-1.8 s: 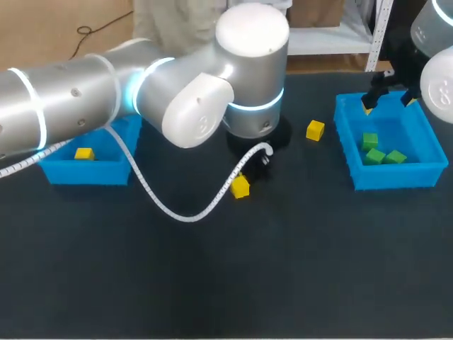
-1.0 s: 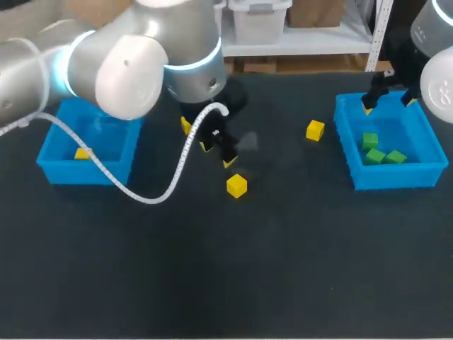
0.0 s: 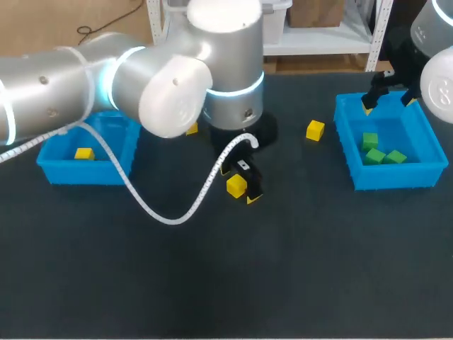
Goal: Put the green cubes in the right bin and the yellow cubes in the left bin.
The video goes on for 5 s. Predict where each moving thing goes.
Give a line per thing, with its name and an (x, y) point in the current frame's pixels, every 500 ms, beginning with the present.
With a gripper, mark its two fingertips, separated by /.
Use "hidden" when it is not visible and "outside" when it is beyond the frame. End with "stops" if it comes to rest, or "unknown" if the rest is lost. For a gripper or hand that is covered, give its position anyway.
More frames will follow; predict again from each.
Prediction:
yellow cube: (237, 186) (192, 157) (147, 128) (102, 98) (108, 119) (115, 140) (120, 157) stops
yellow cube: (189, 125) (189, 125) (189, 125) (189, 125) (189, 125) (189, 125) (189, 125) (189, 125) (189, 125) (189, 125) (195, 117)
robot's left gripper: (226, 173)/(249, 199) (228, 183)/(238, 197) (189, 125)/(199, 134) (94, 104)/(108, 110) (75, 120)/(107, 132) (134, 106)/(169, 127) (175, 114)/(208, 129) (179, 121)/(215, 123) (173, 129)/(210, 124) (171, 135)/(205, 132) (185, 131)/(198, 130)

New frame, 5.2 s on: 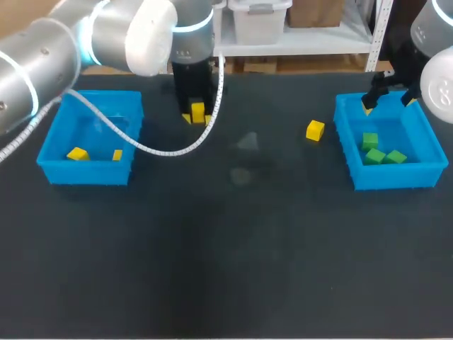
yellow cube: (198, 113) (139, 74) (97, 132) (95, 140) (103, 136) (111, 132) hidden hidden hidden hidden hidden
robot's left gripper: (191, 121)/(204, 122) (129, 84)/(143, 86) (72, 118)/(92, 118) (103, 81)/(146, 88) (193, 72)/(228, 89) (238, 91)/(267, 106) (261, 108)/(291, 122) (276, 110)/(307, 123) (288, 118)/(318, 133) (296, 121)/(326, 136) (299, 127)/(321, 138)

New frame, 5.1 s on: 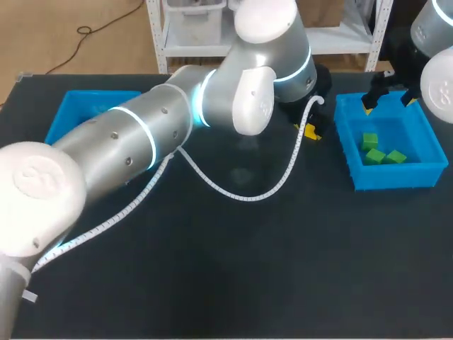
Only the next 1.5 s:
yellow cube: (311, 130) (240, 110) (170, 91) (100, 72)
robot's left gripper: (301, 128)/(319, 137) (288, 107)/(299, 113) (201, 75)/(213, 79) (96, 77)/(111, 80)

